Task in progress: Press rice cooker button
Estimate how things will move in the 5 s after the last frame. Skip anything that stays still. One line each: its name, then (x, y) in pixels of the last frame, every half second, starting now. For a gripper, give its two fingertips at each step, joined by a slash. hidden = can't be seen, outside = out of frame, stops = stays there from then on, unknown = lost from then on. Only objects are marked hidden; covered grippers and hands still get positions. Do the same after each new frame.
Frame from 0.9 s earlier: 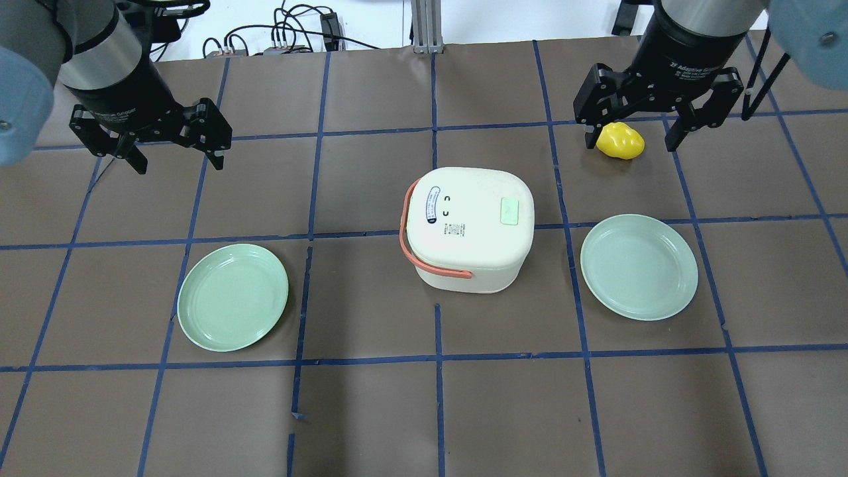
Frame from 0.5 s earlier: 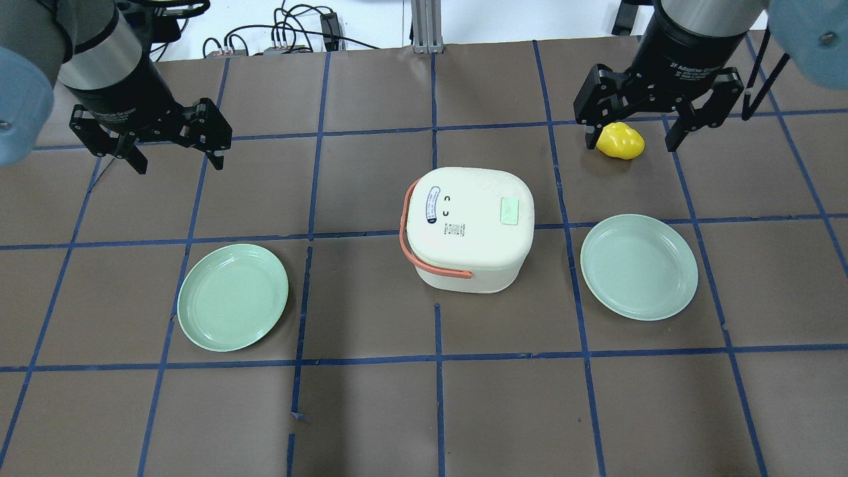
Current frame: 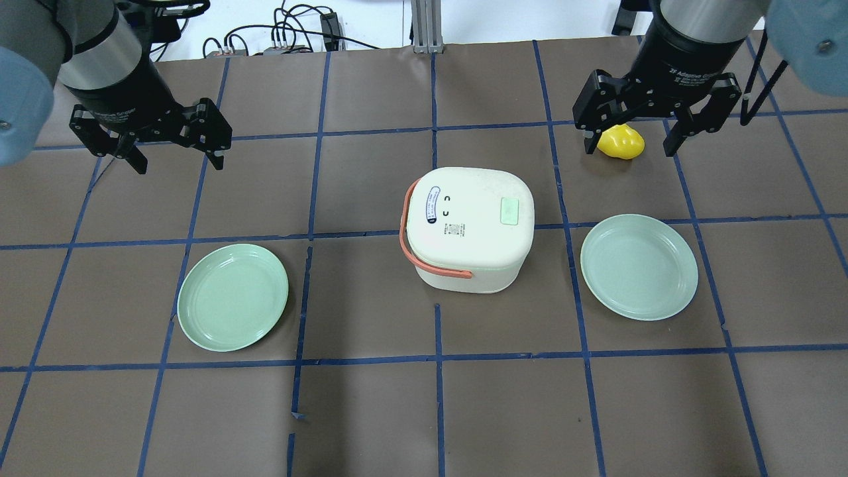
robot's right gripper: (591, 148)/(665, 150) (591, 144)/(664, 148) (590, 142)/(663, 147) (589, 140)/(658, 144) (604, 140)/(623, 142) (570, 141)/(572, 142) (535, 163)/(536, 163) (517, 191)/(517, 191) (514, 217)/(514, 217) stops

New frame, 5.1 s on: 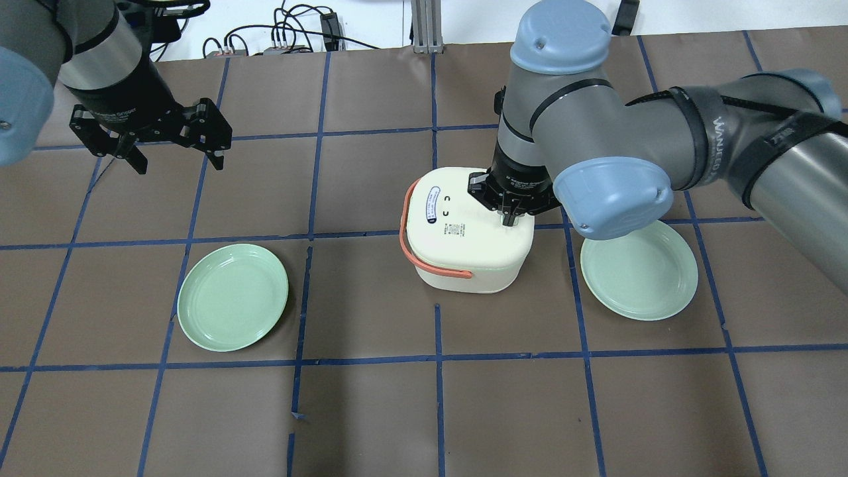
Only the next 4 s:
robot's right gripper: (509, 219)/(510, 219) (511, 220)/(511, 220) (512, 222)/(512, 222) (512, 224)/(512, 224) (508, 213)/(508, 213) (531, 166)/(540, 167) (596, 132)/(635, 136) (593, 138)/(667, 143) (600, 134)/(675, 138)

